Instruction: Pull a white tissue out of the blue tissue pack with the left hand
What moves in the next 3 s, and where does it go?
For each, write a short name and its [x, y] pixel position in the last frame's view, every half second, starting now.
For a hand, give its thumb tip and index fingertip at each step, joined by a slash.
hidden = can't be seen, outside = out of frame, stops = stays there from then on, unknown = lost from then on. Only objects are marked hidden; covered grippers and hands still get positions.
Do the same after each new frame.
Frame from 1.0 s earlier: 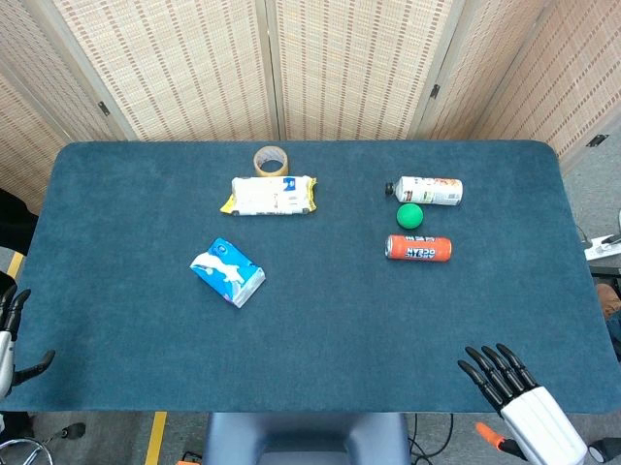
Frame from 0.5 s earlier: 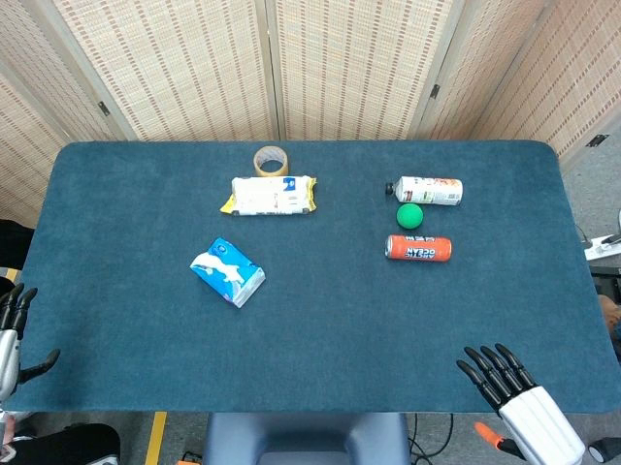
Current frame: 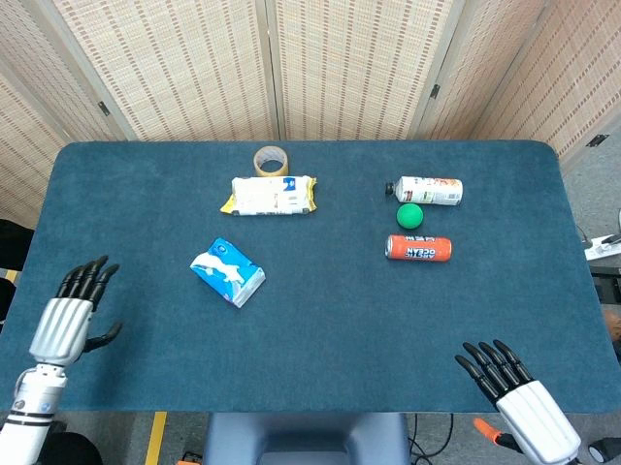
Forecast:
white tissue: [216, 266] [216, 266] [216, 266] [216, 266] [217, 274] [210, 263] [180, 252]
left robot hand: [120, 324]/[118, 265] [205, 301]/[216, 271] [225, 285]/[237, 260] [218, 274]/[228, 258] [211, 268]/[217, 259] [199, 244]/[206, 237] [146, 227]/[152, 219]

